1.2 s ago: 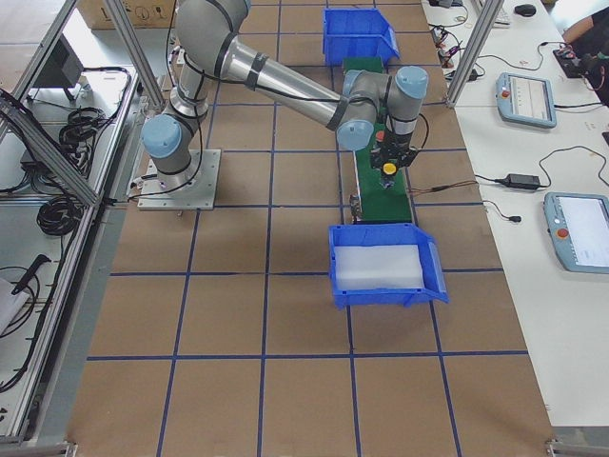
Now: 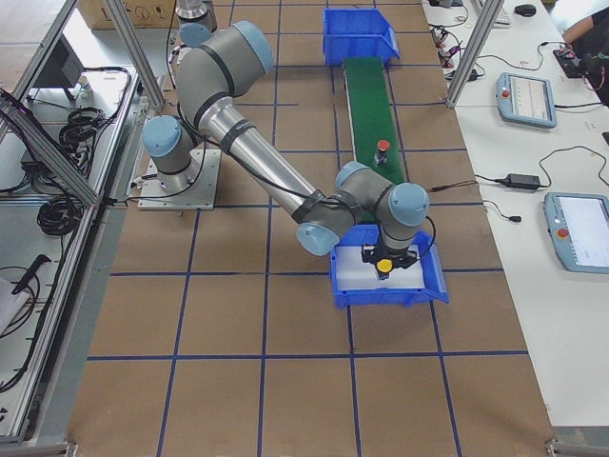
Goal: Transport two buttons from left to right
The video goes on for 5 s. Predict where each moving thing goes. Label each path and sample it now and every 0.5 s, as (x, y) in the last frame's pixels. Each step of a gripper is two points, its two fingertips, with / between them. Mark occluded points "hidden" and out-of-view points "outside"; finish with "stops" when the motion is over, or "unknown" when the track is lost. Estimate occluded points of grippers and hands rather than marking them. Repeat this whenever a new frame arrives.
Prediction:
red push button: (382, 152) (382, 155) (383, 157) (383, 161) (383, 164) (383, 168) (384, 171) (385, 175) (390, 176) (391, 190) (387, 222)
robot's right gripper: (379, 266)/(392, 268) (376, 274)/(389, 276) (369, 259)/(398, 264) (374, 201)/(407, 202) (378, 164)/(406, 162) (372, 160)/(399, 157) (372, 166)/(398, 163) (375, 177)/(396, 174) (381, 179)/(392, 177) (392, 191)/(403, 190) (387, 245)/(399, 244)

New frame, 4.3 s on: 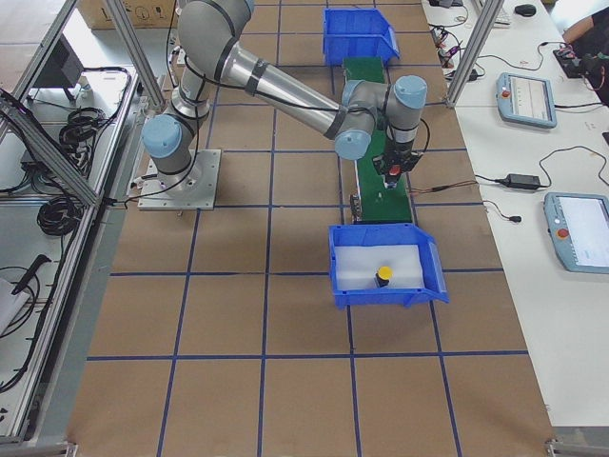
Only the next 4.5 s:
red push button: (393, 176) (389, 208) (385, 240) (378, 258) (372, 258) stops
robot's right gripper: (386, 180)/(396, 179) (391, 221)/(404, 220) (377, 258)/(389, 257) (371, 260)/(382, 260) (363, 255)/(390, 254) (346, 216)/(381, 216) (325, 146)/(356, 159) (324, 78)/(343, 95) (328, 44)/(337, 62) (340, 44)/(346, 61)

